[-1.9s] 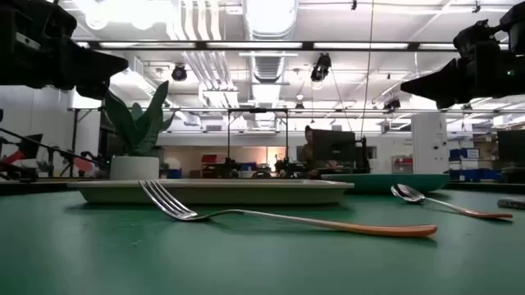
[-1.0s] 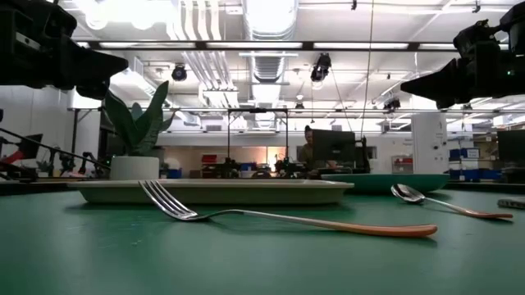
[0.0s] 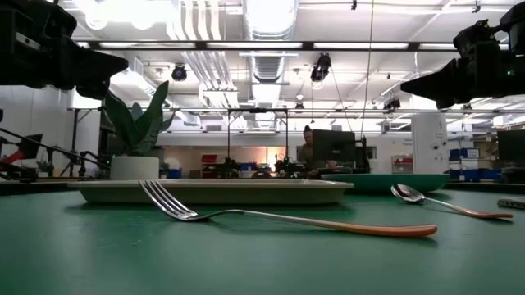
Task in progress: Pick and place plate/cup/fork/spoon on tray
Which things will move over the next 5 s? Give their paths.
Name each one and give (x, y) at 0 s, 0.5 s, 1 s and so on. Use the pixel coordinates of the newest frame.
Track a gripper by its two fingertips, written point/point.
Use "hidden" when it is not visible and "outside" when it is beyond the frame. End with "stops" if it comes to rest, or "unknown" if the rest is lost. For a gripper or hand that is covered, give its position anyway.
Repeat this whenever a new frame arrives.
robot's left gripper: (125, 69)/(125, 69) (125, 69)/(125, 69) (125, 69)/(125, 69) (125, 69)/(125, 69) (122, 15)/(122, 15) (125, 1)/(125, 1) (151, 25)/(151, 25) outside outside outside outside
robot's right gripper: (391, 99)/(391, 99) (391, 99)/(391, 99) (391, 99)/(391, 99) (391, 99)/(391, 99) (390, 90)/(390, 90) (392, 68)/(392, 68) (397, 46)/(397, 46) (394, 57)/(394, 57) (394, 57)/(394, 57) (394, 57)/(394, 57) (392, 74)/(392, 74)

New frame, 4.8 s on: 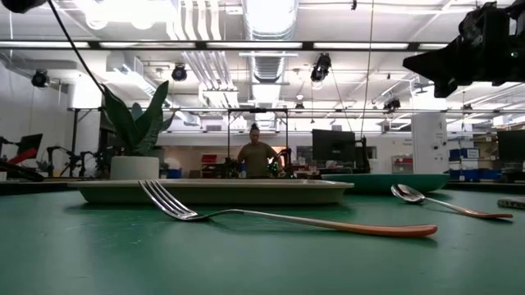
blue faceted cup: hidden hidden hidden hidden hidden hidden hidden (175, 59) (136, 132) (135, 148) (138, 149)
robot's left gripper: outside outside outside outside outside outside outside (171, 14)/(171, 14) (138, 108)/(138, 108) (135, 114)/(135, 114) (137, 115)/(139, 113)

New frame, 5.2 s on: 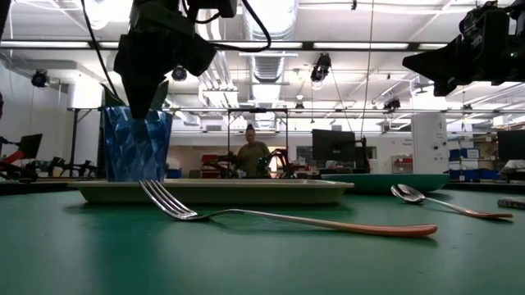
robot's left gripper: (137, 114)/(139, 112) (159, 72)/(162, 67) (211, 2)/outside (178, 8)/(174, 2) outside outside (149, 4)/outside (149, 1)/outside (149, 0)/outside (149, 0)/outside outside
robot's right gripper: (392, 74)/(392, 74) (392, 74)/(392, 74) (392, 74)/(392, 74) (397, 47)/(396, 47) (388, 46)/(388, 46) (374, 60)/(374, 60) (368, 44)/(368, 44) (334, 57)/(334, 57) (322, 117)/(322, 117) (351, 145)/(352, 145) (344, 155)/(348, 156)

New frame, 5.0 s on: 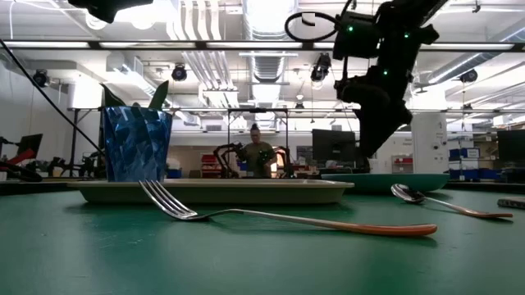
robot's right gripper: (344, 155)/(348, 156) (333, 148)/(337, 149) (333, 154)/(337, 154) (332, 165)/(335, 163) (328, 163)/(331, 162) (324, 170)/(326, 168) (329, 178)/(331, 175) (330, 176)/(332, 173) (336, 185)/(338, 182) (338, 185)/(339, 184) (341, 182)/(341, 182)

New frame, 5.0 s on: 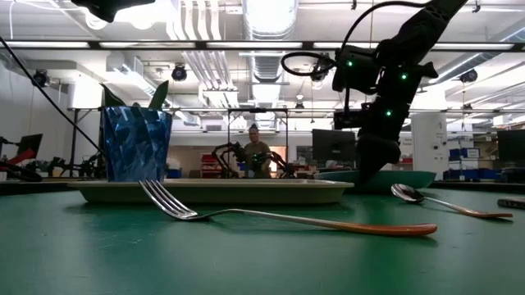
teal plate: (375, 181) (367, 165) (352, 149) (315, 143) (275, 152) (259, 161) (257, 162) (256, 162) (251, 160) (246, 172) (245, 181)
robot's right gripper: (341, 182)/(341, 182) (340, 165)/(340, 165) (327, 141)/(327, 141) (295, 131)/(295, 131) (252, 143)/(252, 143) (245, 154)/(245, 154) (241, 152)/(241, 152) (240, 153)/(240, 153) (236, 151)/(236, 150) (228, 160)/(228, 160) (230, 176)/(230, 176)

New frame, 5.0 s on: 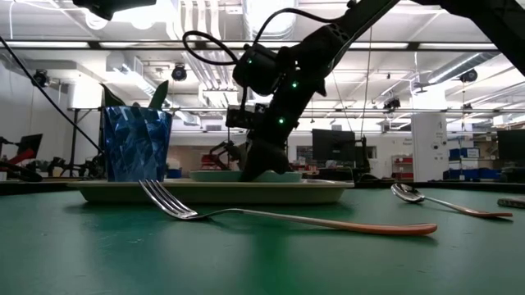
teal plate: (245, 181) (245, 181) (245, 181) (245, 181) (245, 181) (244, 181) (238, 181) (233, 181) (228, 181) stops
robot's right gripper: (230, 176)/(230, 176) (230, 176)/(230, 176) (229, 177)/(230, 175) (229, 156)/(231, 153) (248, 124)/(250, 124) (292, 148)/(292, 148) (294, 174)/(294, 174) (284, 172)/(284, 172) (273, 166)/(273, 166) (273, 159)/(273, 159) (260, 144)/(260, 144)

